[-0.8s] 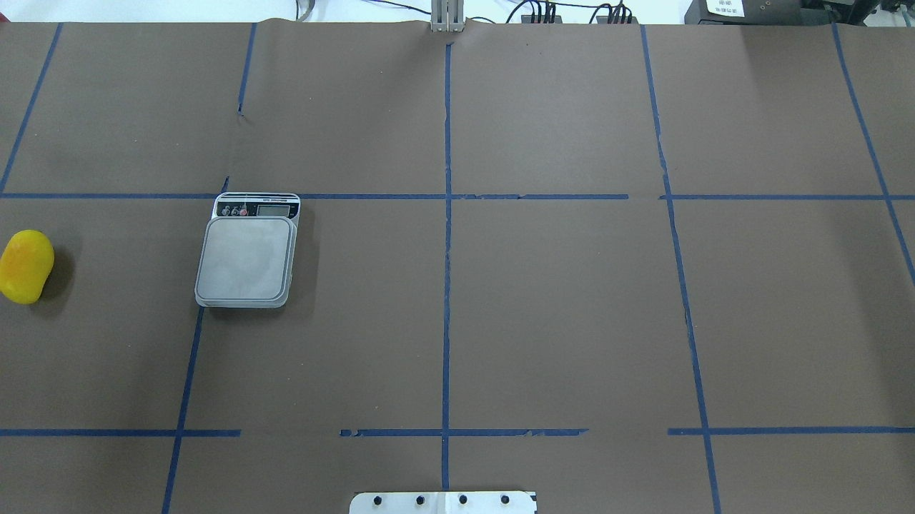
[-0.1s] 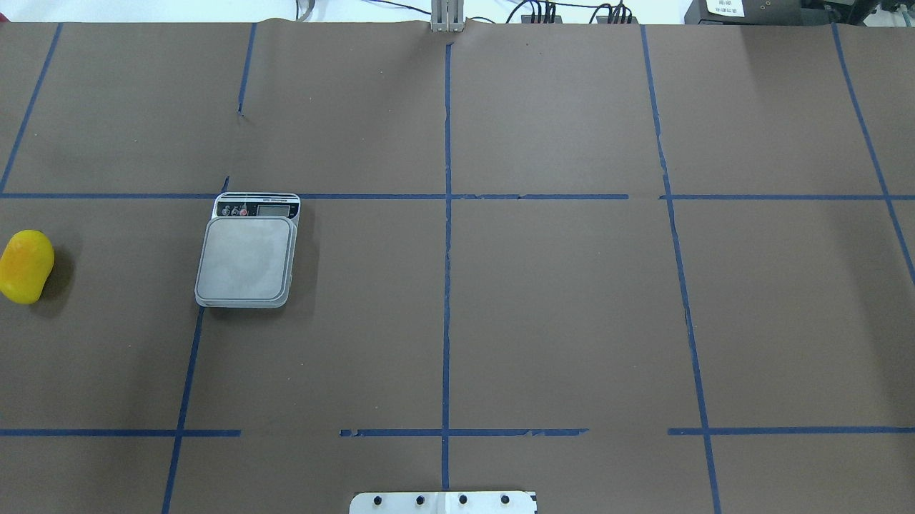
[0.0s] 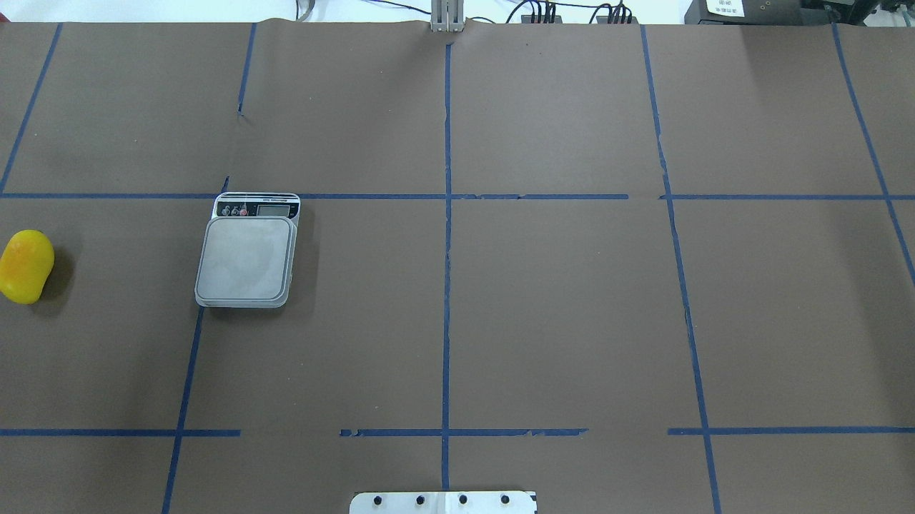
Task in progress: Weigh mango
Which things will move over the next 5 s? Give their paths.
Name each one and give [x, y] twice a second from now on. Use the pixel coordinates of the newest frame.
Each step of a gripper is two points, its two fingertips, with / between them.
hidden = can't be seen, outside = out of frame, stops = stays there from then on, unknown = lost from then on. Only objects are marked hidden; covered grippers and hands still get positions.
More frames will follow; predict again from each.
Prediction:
yellow mango: [26, 266] [26, 266] [26, 266] [21, 266] [22, 266] [26, 266] [137, 212] [198, 237] [233, 250] stops
black robot gripper: outside outside outside [37, 269]/[2, 275] [46, 274]/[3, 276] [46, 276]/[3, 277] [157, 218]/[114, 228] [220, 237]/[178, 250] [258, 246]/[214, 261] [214, 205]/[159, 219] [130, 166]/[67, 173]

